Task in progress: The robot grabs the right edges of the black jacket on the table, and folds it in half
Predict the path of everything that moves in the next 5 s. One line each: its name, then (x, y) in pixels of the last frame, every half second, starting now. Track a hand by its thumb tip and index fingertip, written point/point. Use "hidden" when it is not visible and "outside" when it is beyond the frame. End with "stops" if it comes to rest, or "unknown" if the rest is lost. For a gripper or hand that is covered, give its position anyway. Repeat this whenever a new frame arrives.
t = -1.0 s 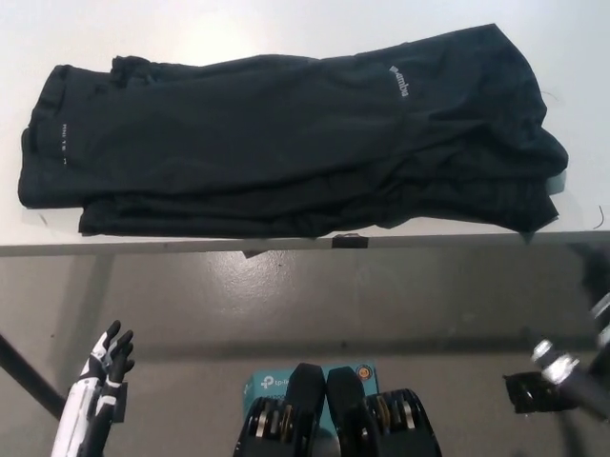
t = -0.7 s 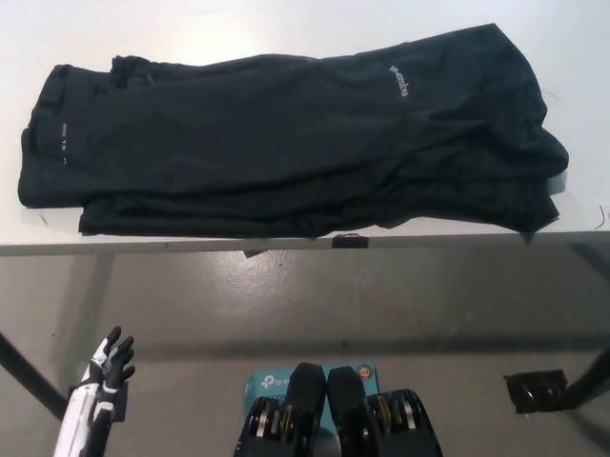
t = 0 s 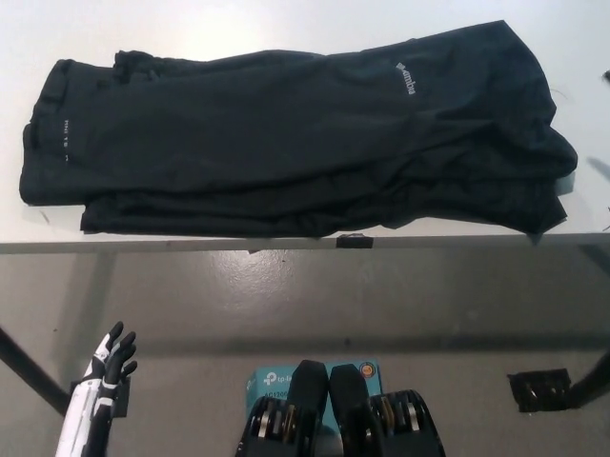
black jacket: (306, 137) (306, 137) (304, 137) (303, 137) (299, 137) (276, 138) (259, 136) (274, 134) (328, 132) (375, 124) (353, 108)
left robot hand: (118, 355)/(120, 324) (117, 354)/(120, 322) (108, 354)/(118, 320) (116, 350)/(119, 314) (115, 344)/(118, 308) (112, 341)/(117, 304) (119, 332)/(119, 293) (114, 332)/(120, 293) (114, 331)/(121, 293) (118, 329)/(123, 292) (120, 324)/(126, 284)
right robot hand: outside (563, 119)/(577, 148) (559, 135)/(569, 159) (551, 124)/(555, 157) (534, 123)/(531, 153) (483, 131)/(479, 146) (452, 110)/(452, 128) (479, 97)/(478, 116) (513, 87)/(511, 107) outside outside

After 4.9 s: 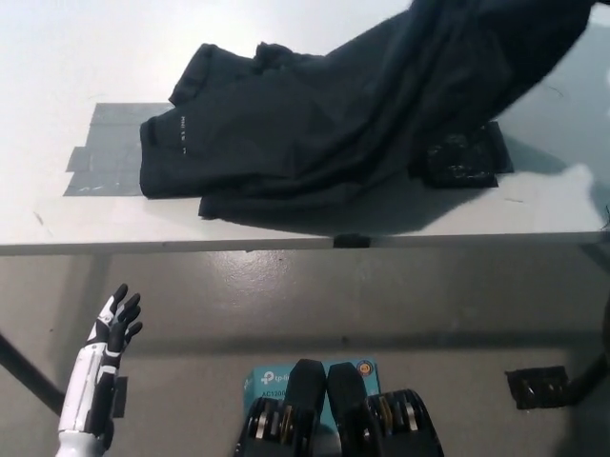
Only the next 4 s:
black jacket: (367, 108) (297, 109) (281, 137) (253, 140) (241, 147) (235, 155) stops
left robot hand: (119, 325)/(125, 285) (123, 319)/(129, 279) (133, 316)/(137, 277) (160, 312)/(154, 274) (168, 305)/(161, 266) (172, 305)/(166, 267) (181, 310)/(171, 268) (178, 295)/(169, 256) (170, 284)/(164, 249)
right robot hand: outside outside (220, 56)/(207, 17) (149, 87)/(143, 40) (131, 116)/(132, 46) (162, 101)/(147, 17) outside outside (519, 179)/(581, 24)

